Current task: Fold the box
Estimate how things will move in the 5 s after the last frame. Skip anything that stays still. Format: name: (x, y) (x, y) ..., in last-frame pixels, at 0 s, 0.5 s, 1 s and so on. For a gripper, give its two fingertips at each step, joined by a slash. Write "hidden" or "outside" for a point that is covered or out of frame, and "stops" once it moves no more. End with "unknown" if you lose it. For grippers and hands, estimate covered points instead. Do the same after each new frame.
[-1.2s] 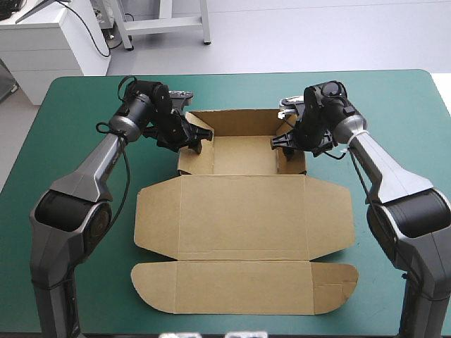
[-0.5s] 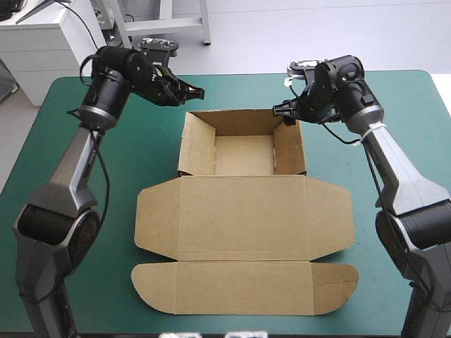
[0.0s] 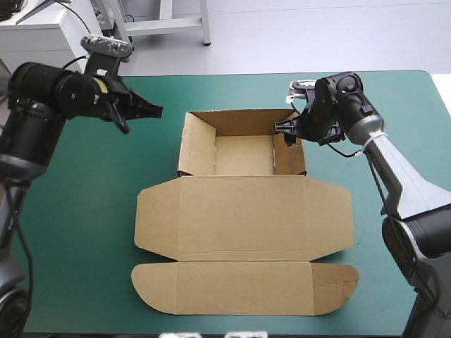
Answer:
brown cardboard box: (244, 215) (244, 215) (248, 209) (289, 174) (367, 164) (372, 178) stops
left gripper: (124, 108)/(130, 111) (103, 182)/(108, 184) (85, 234)/(91, 236) (81, 247)/(87, 249) (81, 245)/(87, 247) (83, 243)/(89, 245) (86, 241)/(92, 243) (87, 236)/(93, 238) (85, 244)/(91, 246) (81, 247)/(87, 249) (81, 249)/(86, 251)
right gripper: (288, 145)/(304, 144) (281, 157)/(307, 155) (295, 152)/(300, 151) (344, 120)/(349, 119) (436, 116)/(445, 117) (435, 120)/(450, 123) (441, 95)/(449, 100) (366, 147)/(402, 148) (346, 183)/(416, 174) (370, 221)/(383, 218) (376, 232)/(383, 230)

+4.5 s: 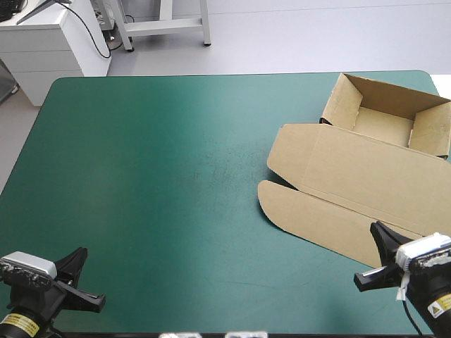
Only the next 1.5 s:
right gripper: (373, 225)/(380, 223) (376, 232)/(383, 231) (380, 240)/(386, 239) (383, 248)/(389, 246)

